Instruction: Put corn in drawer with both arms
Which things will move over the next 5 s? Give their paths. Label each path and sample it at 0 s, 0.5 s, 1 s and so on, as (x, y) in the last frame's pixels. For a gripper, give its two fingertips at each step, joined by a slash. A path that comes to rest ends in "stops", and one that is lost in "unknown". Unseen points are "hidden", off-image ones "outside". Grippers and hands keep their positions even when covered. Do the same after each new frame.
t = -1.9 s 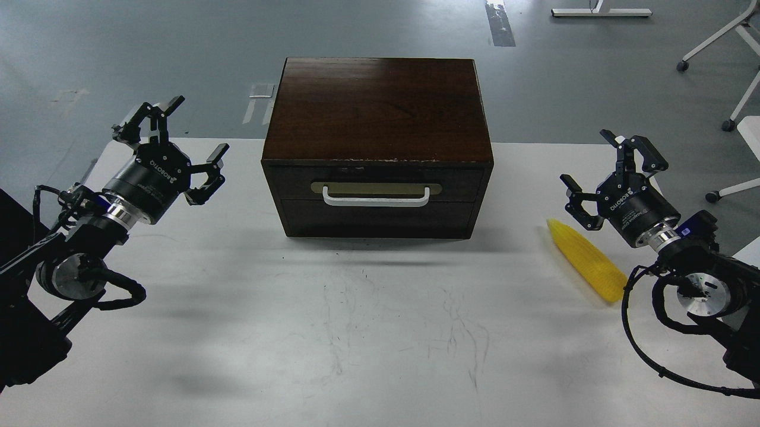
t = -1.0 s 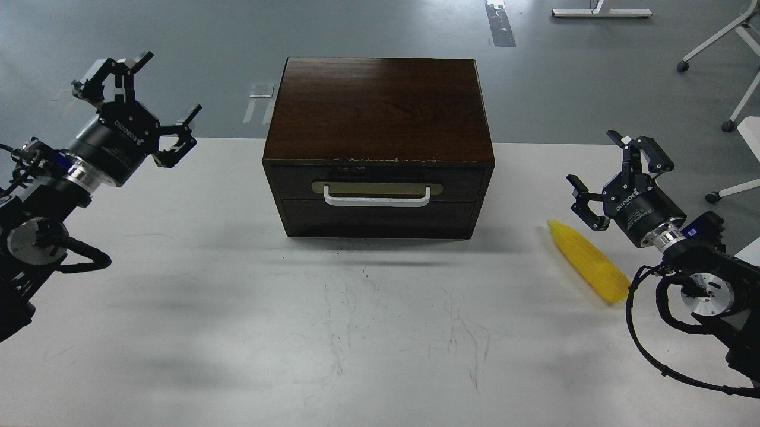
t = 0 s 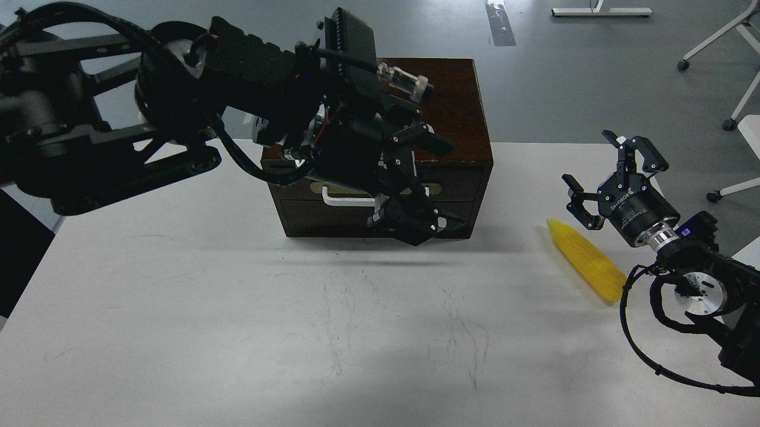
wooden drawer with white handle: (376, 186) (376, 186) (376, 186) (376, 186) (376, 186) (376, 186) (377, 187) (378, 193) (380, 201) (376, 209) (379, 210)
robot's left gripper: (458, 225)/(448, 158) (412, 248)/(411, 190) (375, 242)/(375, 188) (369, 239)/(369, 186) (363, 242)/(361, 190) (362, 248)/(362, 196) (361, 252)/(360, 201) (364, 269)/(367, 217) (370, 299)/(379, 245) (360, 313)/(370, 257) (364, 319)/(374, 264)
robot's right gripper: (606, 134)/(568, 173) (605, 137)/(567, 177) (605, 138)/(567, 177) (605, 139)/(567, 178) (605, 143)/(567, 182) (605, 143)/(568, 182) (605, 146)/(568, 185) stops

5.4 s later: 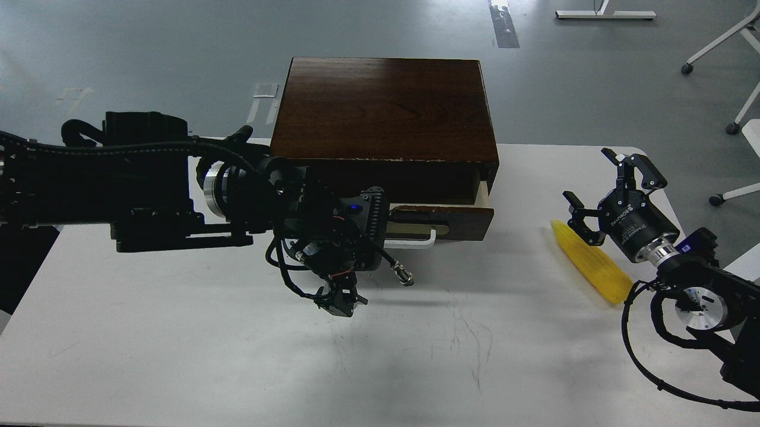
robot's left gripper: (366, 314)/(378, 259) (365, 305)/(378, 250) (348, 300)/(365, 246) (348, 295)/(369, 242) (352, 293)/(375, 240) (386, 284)/(402, 224) (505, 147)/(465, 145) (232, 6)/(258, 65) (158, 33)/(201, 85) (161, 32)/(205, 84) (165, 33)/(209, 85)
robot's right gripper: (606, 151)/(569, 190) (605, 155)/(568, 193) (605, 158)/(569, 196) (605, 159)/(569, 197) (605, 161)/(569, 200) (605, 162)/(569, 200) (608, 161)/(571, 200) (608, 164)/(588, 207) (598, 196)/(623, 217) (594, 236)/(632, 230) (592, 263)/(597, 261)

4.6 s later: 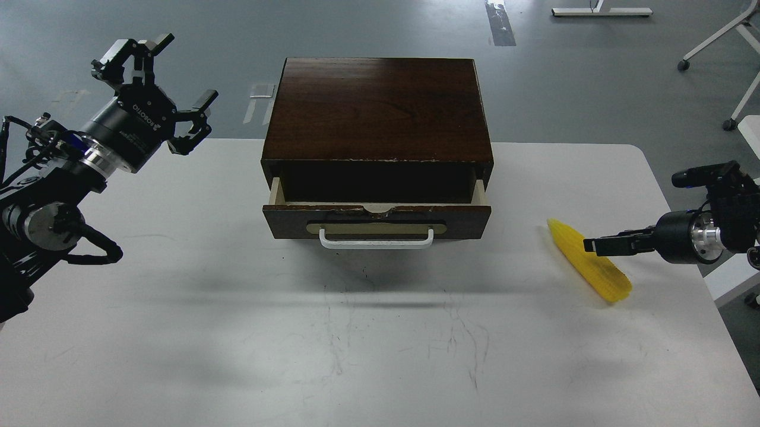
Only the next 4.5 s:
yellow corn cob: (590, 261) (596, 257) (583, 139) (440, 109) (366, 166) (360, 183) (362, 183) (375, 170) hidden hidden
robot's left gripper: (162, 32)/(207, 84) (165, 33)/(209, 85) (163, 36)/(208, 87) (160, 34)/(205, 86) (152, 36)/(197, 87) (148, 33)/(194, 84) (147, 33)/(193, 84) (146, 30)/(193, 82) (151, 37)/(198, 88) (159, 60)/(207, 107)
robot's right gripper: (584, 247)/(621, 240) (596, 264)/(596, 264) (584, 135)/(584, 135) (442, 124)/(442, 124) (380, 178)/(380, 178) (381, 195)/(381, 183) (387, 204)/(389, 170) (382, 172)/(391, 119) (423, 17)/(458, 25) (578, 51)/(556, 99)

